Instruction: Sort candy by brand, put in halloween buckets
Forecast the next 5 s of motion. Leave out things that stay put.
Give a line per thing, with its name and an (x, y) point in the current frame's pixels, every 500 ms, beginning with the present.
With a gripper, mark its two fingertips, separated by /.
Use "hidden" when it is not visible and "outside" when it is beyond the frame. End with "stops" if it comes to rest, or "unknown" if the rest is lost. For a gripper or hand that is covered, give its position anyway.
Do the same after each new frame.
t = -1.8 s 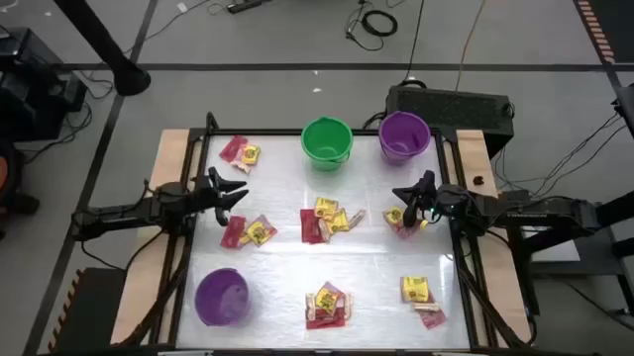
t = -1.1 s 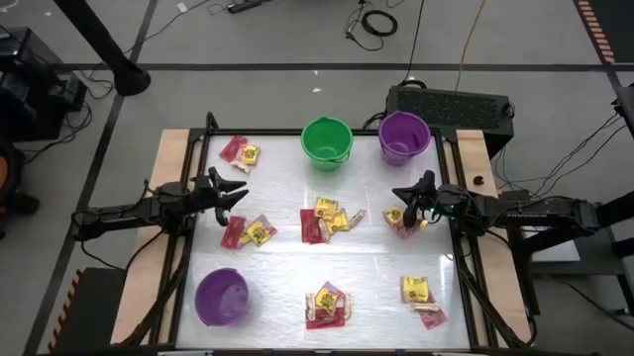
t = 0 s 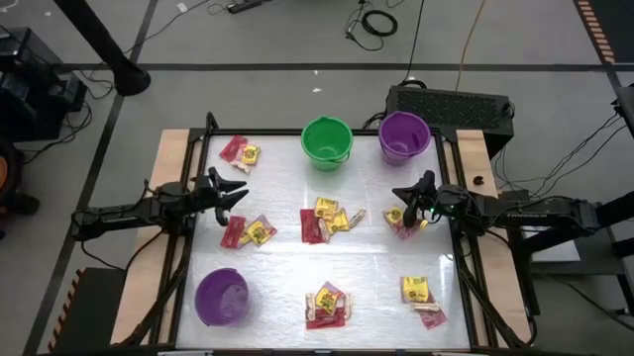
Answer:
robot's left gripper: (248, 185)/(249, 193) (248, 185)/(249, 192) (248, 185)/(249, 192) (248, 187)/(249, 193) (249, 188)/(248, 191) (237, 167)/(234, 170) (302, 177)/(301, 185) (337, 199)/(337, 208) (326, 209)/(326, 217) (317, 204)/(318, 212) (317, 208)/(317, 216)
robot's right gripper: (392, 190)/(392, 190) (392, 190)/(392, 190) (391, 186)/(391, 186) (389, 182)/(389, 182) (369, 194)/(369, 194) (347, 224)/(347, 224) (334, 225)/(334, 225) (347, 232)/(347, 232) stops

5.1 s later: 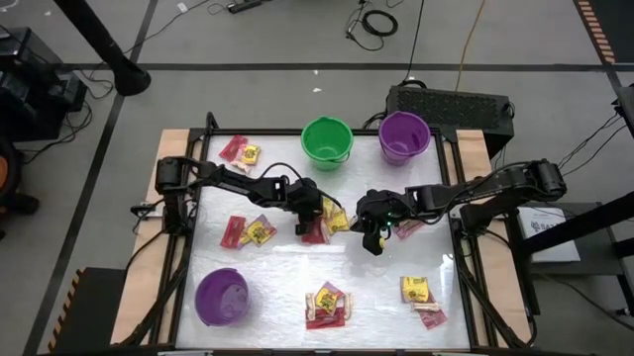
yellow candy packet: (326, 208) (331, 205) (331, 165) (325, 139) (323, 152) stops
yellow and purple candy packet: (261, 230) (261, 230) (261, 230) (261, 230) (261, 230) (261, 230) (261, 230) (261, 230) (261, 233) (279, 208) (294, 186)
robot's left gripper: (316, 209)/(317, 217) (323, 209)/(323, 209) (330, 181)/(330, 182) (320, 143)/(320, 143) (318, 135)/(321, 140) (292, 191)/(293, 198) (265, 212)/(266, 219) (259, 216)/(259, 223) (264, 220)/(264, 222) (285, 214)/(285, 214) (312, 140)/(312, 140)

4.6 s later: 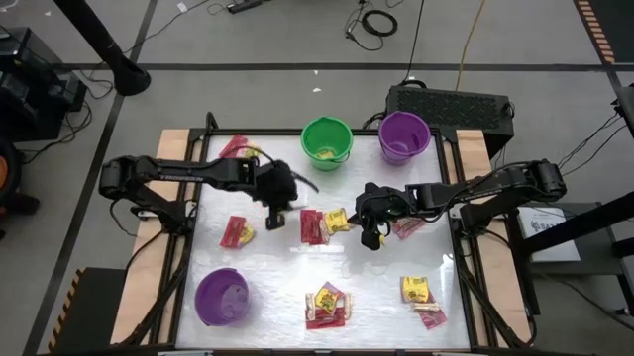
yellow and purple candy packet: (283, 202) (297, 182) (311, 162) (322, 146) stops
robot's left gripper: (293, 206)/(293, 206) (312, 132)/(312, 132) (319, 133)/(320, 134) (303, 128)/(306, 137) (261, 169)/(263, 178) (249, 158)/(253, 165) (248, 161)/(251, 168) (255, 162)/(255, 162) (269, 159)/(269, 159) (270, 157)/(272, 161) (264, 157)/(267, 168)

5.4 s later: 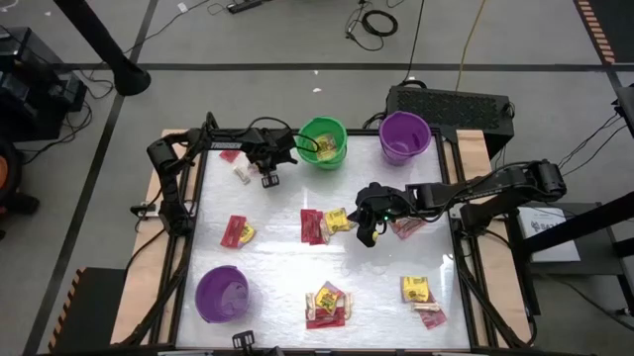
yellow candy packet: (257, 163) (284, 156) (312, 148) (334, 144) (333, 150) stops
yellow candy packet: (415, 289) (415, 289) (415, 289) (415, 289) (415, 289) (415, 289) (415, 289) (407, 281) (398, 272) (389, 264) (371, 241)
robot's left gripper: (265, 167)/(266, 168) (268, 157)/(268, 157) (315, 136)/(315, 136) (335, 133)/(337, 135) (337, 139)/(340, 144) (349, 194)/(347, 202) (350, 196)/(349, 204) (349, 196)/(348, 204) (348, 197)/(346, 206) (348, 199)/(346, 207) (352, 217)/(351, 224)
robot's right gripper: (347, 218)/(347, 218) (347, 218)/(347, 218) (347, 217)/(347, 217) (347, 219)/(347, 219) (357, 252)/(357, 252) (403, 279)/(403, 278) (415, 279)/(424, 272) (418, 283)/(429, 277) (420, 282)/(424, 280) (398, 262)/(398, 262) (374, 238)/(374, 238)

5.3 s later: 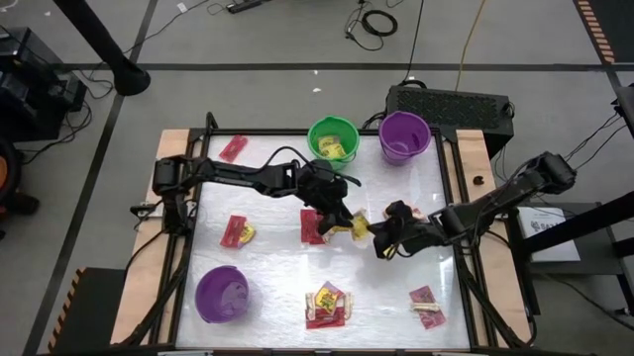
yellow candy packet: (361, 226) (357, 229) (356, 230) (354, 227) (350, 205) (340, 149) (331, 146) stops
robot's left gripper: (353, 217)/(352, 224) (354, 212)/(353, 220) (353, 218)/(352, 225) (353, 218)/(352, 223) (353, 214)/(353, 214) (336, 143)/(336, 143) (322, 128)/(325, 132) (339, 168)/(340, 175) (346, 198)/(347, 204) (346, 203)/(347, 216) (342, 209)/(343, 215)

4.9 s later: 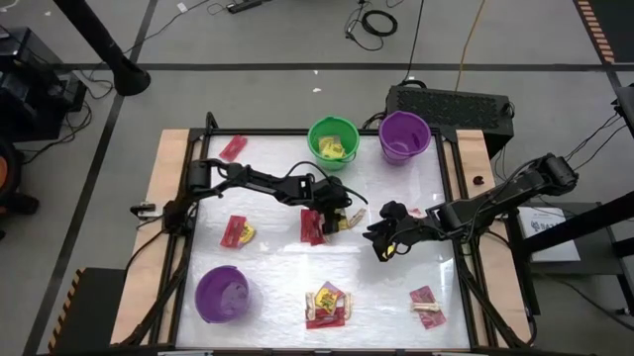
yellow candy packet: (338, 220) (347, 215) (349, 165) (335, 135) (336, 146) stops
robot's left gripper: (343, 208)/(343, 217) (352, 202)/(352, 203) (350, 151)/(350, 151) (335, 120)/(335, 120) (331, 118)/(335, 123) (345, 154)/(348, 161) (347, 161)/(351, 167) (349, 168)/(353, 173) (348, 192)/(350, 198) (337, 215)/(337, 223) (341, 231)/(338, 240)
robot's right gripper: (363, 235)/(367, 229) (364, 234)/(367, 228) (364, 234)/(367, 228) (363, 234)/(367, 228) (366, 236)/(369, 230) (399, 226)/(405, 222) (399, 213)/(406, 209) (395, 213)/(401, 208) (390, 211)/(390, 210) (357, 223)/(357, 223) (353, 235)/(353, 235)

